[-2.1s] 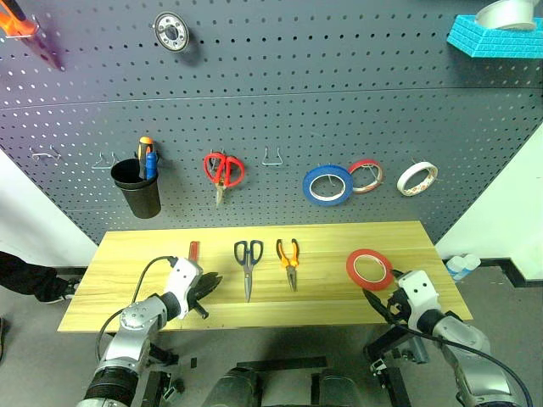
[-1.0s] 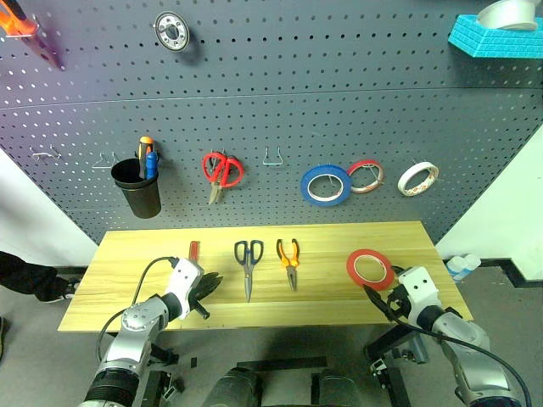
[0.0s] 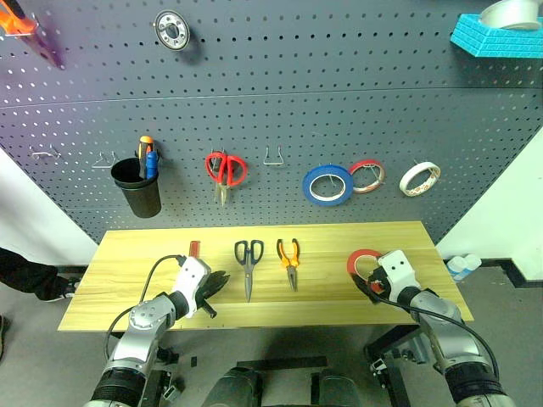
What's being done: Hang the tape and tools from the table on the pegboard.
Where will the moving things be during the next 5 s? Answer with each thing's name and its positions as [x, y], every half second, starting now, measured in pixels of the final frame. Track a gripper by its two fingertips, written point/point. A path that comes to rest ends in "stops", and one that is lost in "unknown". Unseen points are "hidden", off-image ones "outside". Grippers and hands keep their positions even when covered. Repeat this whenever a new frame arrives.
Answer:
red tape roll: [370, 270] [369, 268] [371, 262] [371, 260] [371, 260] [377, 254] [389, 230] [388, 200] [378, 178] [372, 178] [364, 175]
orange and black pliers: [289, 263] [288, 261] [289, 256] [288, 254] [288, 254] [287, 253] stops
left gripper: [226, 271]/[230, 275] [227, 275]/[232, 278] [226, 280]/[231, 285] [230, 280]/[235, 284] [235, 282]/[240, 286] [245, 278]/[250, 283] [251, 261]/[256, 268] [259, 247]/[263, 255] [266, 237]/[270, 245] [268, 231]/[271, 238] [263, 230]/[267, 236]
right gripper: [350, 273]/[378, 258] [347, 283]/[374, 266] [344, 284]/[372, 267] [346, 277]/[372, 263] [352, 270]/[365, 262] [357, 263]/[368, 257] [361, 240]/[373, 234] [356, 213]/[369, 206] [348, 193]/[361, 186] [346, 194]/[362, 184] [342, 208]/[371, 185]

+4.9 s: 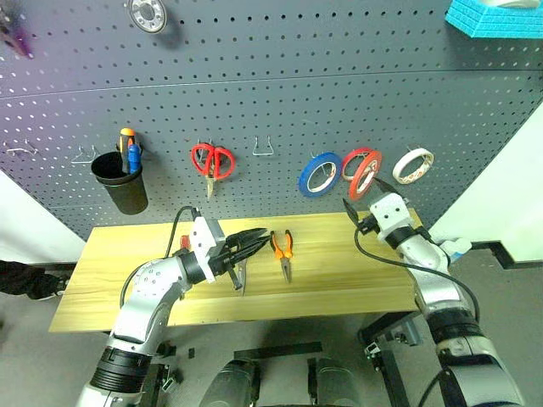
red tape roll: [365, 176] [362, 175] [361, 176] [360, 172] [358, 159] [361, 157] stops
orange and black pliers: [283, 254] [282, 254] [282, 254] [281, 253] [276, 244] [275, 243] [276, 244] [276, 244] [279, 244] [273, 246] [285, 252]
left gripper: [266, 229]/[271, 236] [248, 232]/[252, 237] [227, 241]/[232, 246] [212, 249]/[216, 254] [210, 260]/[214, 266] [204, 262]/[209, 267] [204, 260]/[209, 266] [204, 261]/[209, 267] [204, 260]/[208, 266] [205, 258]/[210, 264] [212, 244]/[217, 249]
right gripper: [343, 198]/[373, 177] [337, 247]/[361, 218] [292, 249]/[315, 231] [277, 258]/[296, 242] [272, 258]/[290, 242] [266, 247]/[283, 237] [268, 245]/[284, 238] [270, 247]/[283, 240] [275, 247]/[285, 242] [269, 254]/[281, 247] [282, 264]/[294, 255]

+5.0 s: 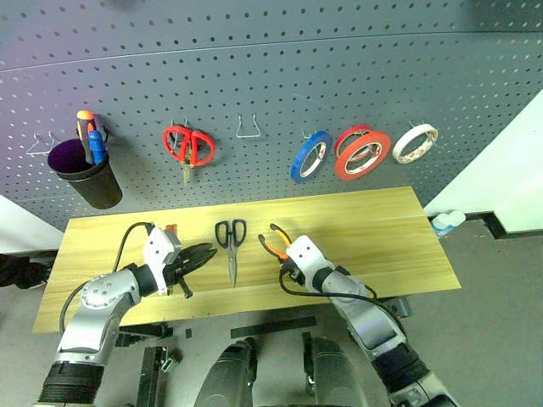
red tape roll: [363, 156] [359, 157] [356, 159] [350, 164] [346, 167] [346, 167] [344, 167] stops
orange and black pliers: [285, 252] [285, 203] [278, 133] [263, 89] [237, 94] [228, 93] [233, 96] [234, 95] [236, 97] stops
left gripper: [212, 244]/[217, 249] [209, 221]/[214, 227] [202, 209]/[208, 214] [199, 201]/[205, 206] [195, 201]/[201, 206] [198, 207]/[203, 212] [200, 212]/[206, 216] [201, 211]/[206, 215] [198, 200]/[204, 204] [193, 189]/[199, 193] [193, 191]/[199, 195]
right gripper: [282, 264]/[294, 255] [277, 214]/[297, 198] [268, 147]/[294, 128] [251, 101]/[279, 86] [227, 104]/[253, 92] [217, 103]/[245, 89] [221, 105]/[249, 94] [222, 103]/[250, 93] [224, 105]/[252, 95] stops

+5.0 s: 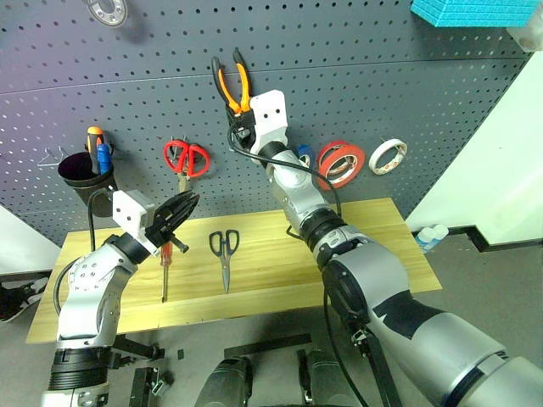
red tape roll: [341, 167] [341, 167] [341, 167] [341, 167] [341, 167] [342, 167] [342, 167] [346, 168] [349, 169] stops
orange and black pliers: [238, 98] [235, 102] [234, 101] [231, 96] [227, 93] [227, 95] [227, 99] [236, 103] [242, 105] [242, 106] [240, 109]
right gripper: [226, 106]/[253, 96] [224, 109]/[251, 100] [223, 109]/[251, 99] [220, 105]/[248, 93] [216, 103]/[243, 89] [215, 104]/[243, 92] [216, 108]/[243, 97] [225, 111]/[252, 100] [230, 112]/[257, 102] [230, 113]/[257, 102] [229, 116]/[255, 106]

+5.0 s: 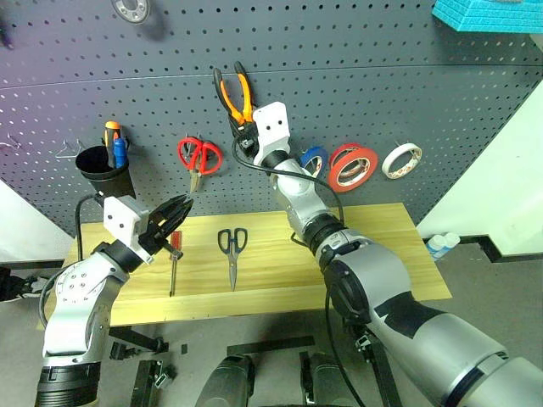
red tape roll: [353, 170] [348, 167] [350, 162] [350, 162] [351, 162] [352, 161] [353, 159] [355, 155] stops
orange and black pliers: [240, 109] [248, 116] [249, 95] [241, 80] [237, 80] [233, 80] [237, 81] [240, 87] [242, 88] [245, 89] [247, 93]
left gripper: [187, 195]/[193, 199] [190, 211]/[197, 215] [194, 220]/[200, 225] [191, 221]/[197, 226] [187, 223]/[192, 228] [184, 226]/[191, 231] [184, 226]/[191, 231] [188, 228]/[194, 234] [192, 227]/[199, 232] [197, 220]/[203, 225] [203, 208]/[210, 213]
right gripper: [229, 116]/[255, 106] [235, 121]/[261, 112] [237, 101]/[265, 91] [227, 87]/[257, 76] [224, 88]/[253, 77] [220, 88]/[249, 77] [223, 89]/[252, 79] [226, 94]/[256, 84] [229, 94]/[258, 85] [231, 96]/[260, 85] [232, 99]/[262, 88]

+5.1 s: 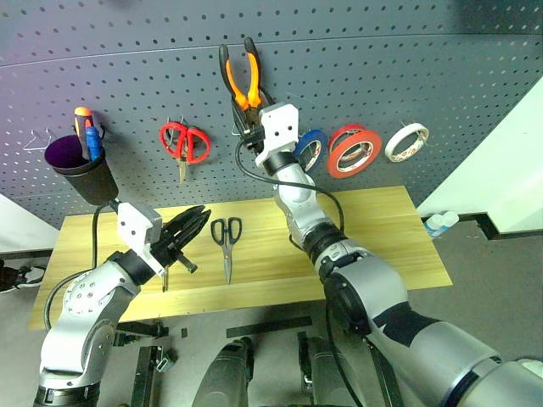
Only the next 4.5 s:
red tape roll: [354, 154] [352, 156] [349, 160] [343, 165] [339, 166] [339, 166] [337, 166] [333, 165] stops
orange and black pliers: [247, 93] [251, 109] [252, 123] [250, 138] [253, 185] [269, 236] [283, 257] [288, 263] stops
left gripper: [204, 205]/[211, 210] [208, 198]/[214, 203] [207, 191]/[214, 195] [199, 188]/[205, 192] [189, 200]/[195, 204] [190, 204]/[197, 208] [192, 204]/[198, 208] [195, 205]/[201, 210] stops
right gripper: [232, 100]/[262, 88] [236, 116]/[266, 103] [238, 131]/[266, 118] [237, 146]/[263, 132] [243, 191]/[265, 178] [260, 240]/[277, 230] [275, 260]/[288, 251] [279, 265]/[292, 257] [276, 266]/[294, 257] [273, 267]/[297, 257]

